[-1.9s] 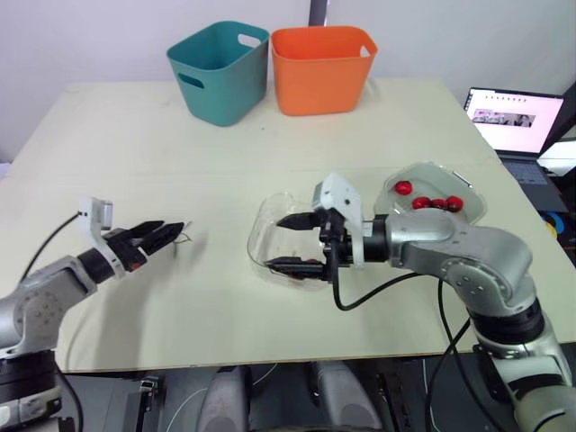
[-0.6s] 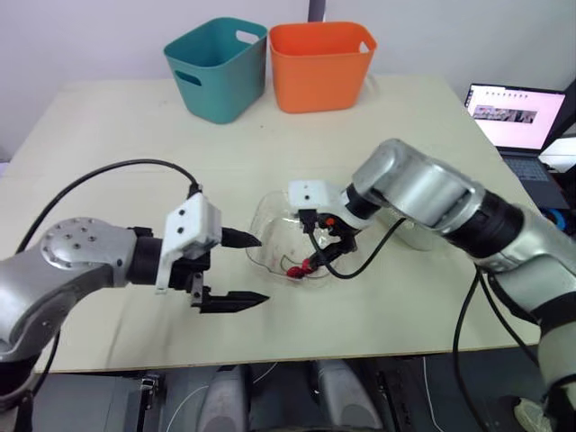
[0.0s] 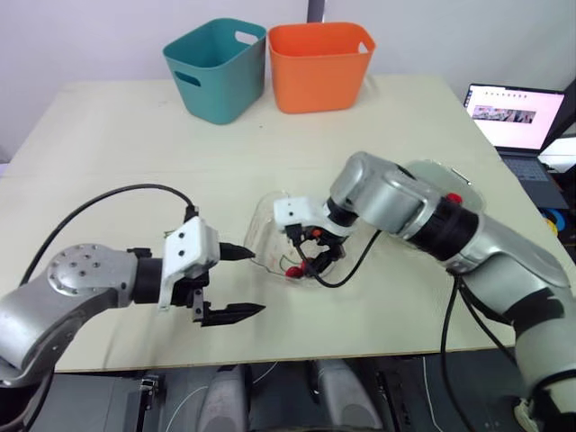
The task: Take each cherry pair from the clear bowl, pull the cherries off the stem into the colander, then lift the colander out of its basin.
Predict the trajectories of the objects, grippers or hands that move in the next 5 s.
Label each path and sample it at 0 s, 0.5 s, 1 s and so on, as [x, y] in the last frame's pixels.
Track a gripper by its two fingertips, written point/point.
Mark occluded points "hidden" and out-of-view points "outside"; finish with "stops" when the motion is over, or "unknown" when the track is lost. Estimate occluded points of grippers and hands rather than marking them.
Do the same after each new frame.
red cherry: [307, 266] [306, 262] [304, 231] [313, 177] [332, 171] [329, 187] [327, 190] [325, 191] [324, 191] [325, 186] [326, 179]
red cherry: [294, 273] [293, 271] [287, 241] [293, 172] [311, 165] [306, 185] [304, 190] [301, 192] [301, 191] [300, 188] [300, 182]
green forked cherry stem: [287, 262] [285, 258] [282, 223] [303, 152] [325, 140] [317, 157] [313, 162] [311, 164] [311, 164] [311, 162] [311, 158]
left gripper: [256, 256]/[265, 307] [251, 245]/[262, 295] [238, 222]/[252, 267] [265, 154]/[288, 185] [297, 127]/[320, 157] [313, 132]/[330, 161] [323, 146]/[334, 166] [328, 152]/[337, 167] [330, 154]/[336, 163] [331, 152]/[334, 157] [330, 147]/[333, 151]
right gripper: [306, 257]/[304, 273] [305, 255]/[303, 269] [303, 224]/[301, 238] [311, 167]/[303, 181] [329, 160]/[320, 174] [325, 175]/[317, 192] [324, 178]/[315, 196] [322, 179]/[313, 197] [319, 178]/[312, 196] [324, 173]/[316, 194] [335, 164]/[324, 191]

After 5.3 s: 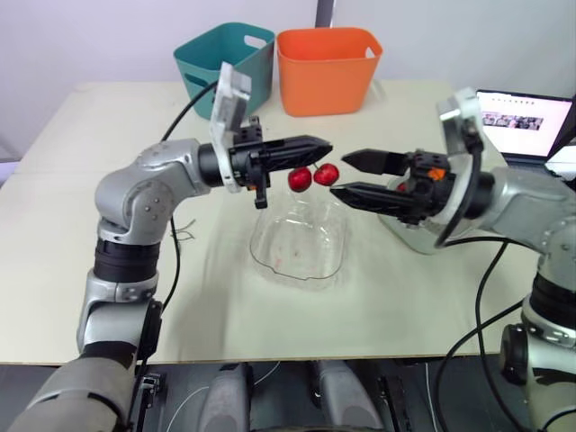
red cherry: [327, 175] [336, 178] [336, 185] [338, 207] [422, 186] [442, 203] [436, 220] hidden hidden hidden hidden
red cherry: [300, 179] [308, 183] [306, 182] [302, 177] [302, 180] [301, 187] [297, 183] [297, 177] [303, 183] [305, 185] [330, 185]
green forked cherry stem: [311, 156] [318, 159] [317, 159] [317, 157] [316, 160] [314, 168] [310, 163] [310, 156] [317, 163] [319, 166] [314, 161]
right gripper: [341, 158]/[329, 189] [326, 164]/[315, 195] [327, 176]/[318, 191] [326, 200]/[321, 214] [412, 181]/[402, 190] [435, 196]/[424, 206] [435, 163]/[411, 184] [340, 168]/[325, 190] [301, 172]/[282, 195] [291, 177]/[279, 190] [314, 180]/[306, 188]

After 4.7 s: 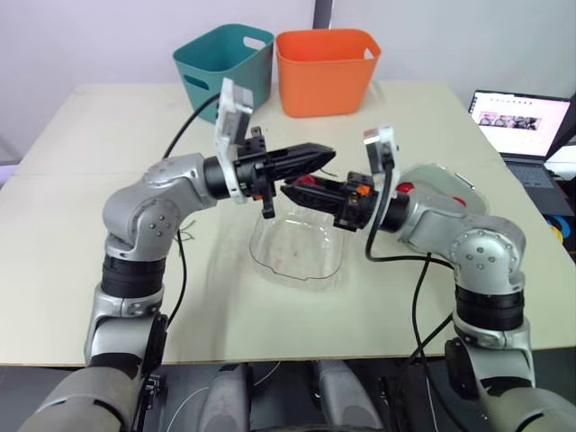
red cherry: hidden hidden [450, 225] [450, 225] [446, 223] hidden hidden [464, 229] [455, 225] hidden hidden
red cherry: [305, 185] [346, 186] [419, 192] [438, 214] hidden hidden hidden [436, 220] [427, 216] hidden hidden
green forked cherry stem: [319, 166] [310, 157] [299, 174] [298, 187] [230, 192] [189, 228] [160, 270] [160, 276] [156, 278] stops
red cherry: [456, 204] hidden hidden [456, 204] hidden hidden hidden [467, 209] [458, 204] hidden hidden
left gripper: [333, 149]/[337, 154] [324, 138]/[328, 142] [314, 156]/[317, 160] [314, 170]/[317, 174] [241, 177]/[244, 180] [181, 187]/[193, 190] [130, 197]/[151, 200] [174, 143]/[202, 160] [197, 137]/[225, 163] [246, 178]/[263, 221] [275, 198]/[287, 250]
right gripper: [288, 179]/[280, 188] [331, 180]/[323, 189] [407, 187]/[397, 194] [446, 192]/[421, 210] [369, 167]/[348, 202] [328, 177]/[312, 217] [301, 196]/[290, 240] [478, 137]/[447, 149] [506, 138]/[470, 150] [448, 185]/[415, 205] [420, 205]/[392, 226]

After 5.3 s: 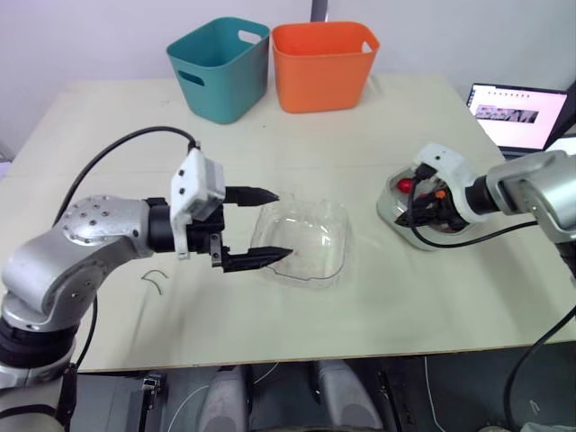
red cherry: hidden hidden hidden hidden hidden [419, 173] [413, 154] [406, 131] [375, 143] [327, 179] [327, 182]
pale green colander: [431, 206] [429, 202] [430, 201] [428, 200] [430, 193] [427, 166] [418, 140] [407, 116] [376, 129] [330, 167] [331, 169]
red cherry: [406, 185] [402, 183] [404, 182] [401, 182] [399, 182] [395, 159] [387, 133] [378, 107] [347, 124] [302, 167] [302, 171]
red cherry: hidden [421, 197] [422, 196] [419, 195] [411, 193] [408, 170] [402, 145] [394, 121] [363, 135] [316, 174] [317, 176]
dark red cherry: hidden hidden hidden hidden [427, 191] [424, 166] [418, 142] [411, 118] [378, 132] [328, 169] [328, 171]
left gripper: [280, 198]/[293, 251] [280, 188]/[295, 240] [279, 185]/[295, 237] [280, 185]/[296, 236] [284, 188]/[300, 239] [283, 188]/[299, 237] [269, 185]/[285, 231] [252, 181]/[269, 223] [230, 175]/[249, 214] [205, 166]/[228, 203] [179, 184]/[202, 216]
right gripper: [419, 203]/[394, 222] [415, 203]/[400, 217] [414, 210]/[394, 230] [409, 212]/[400, 221] [412, 211]/[405, 219] [416, 191]/[410, 199] [410, 169]/[404, 177] [403, 147]/[396, 155] [374, 154]/[369, 165] [332, 181]/[328, 196] [378, 187]/[368, 207]

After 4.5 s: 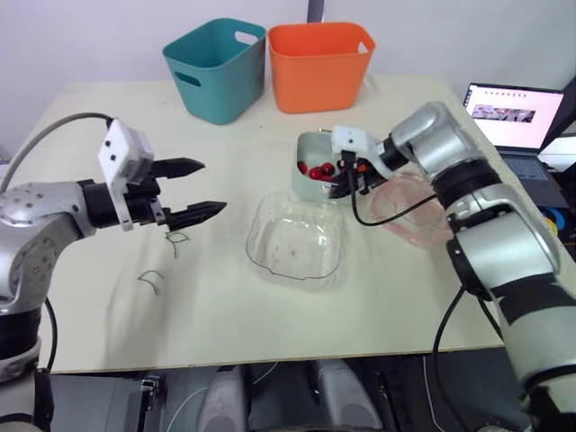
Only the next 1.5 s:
left gripper: [205, 166]/[228, 203] [179, 184]/[202, 216] [153, 202]/[177, 228] [137, 212]/[162, 236]
right gripper: [332, 181]/[328, 196] [378, 187]/[368, 207] [425, 193]/[407, 218] [453, 197]/[430, 225]

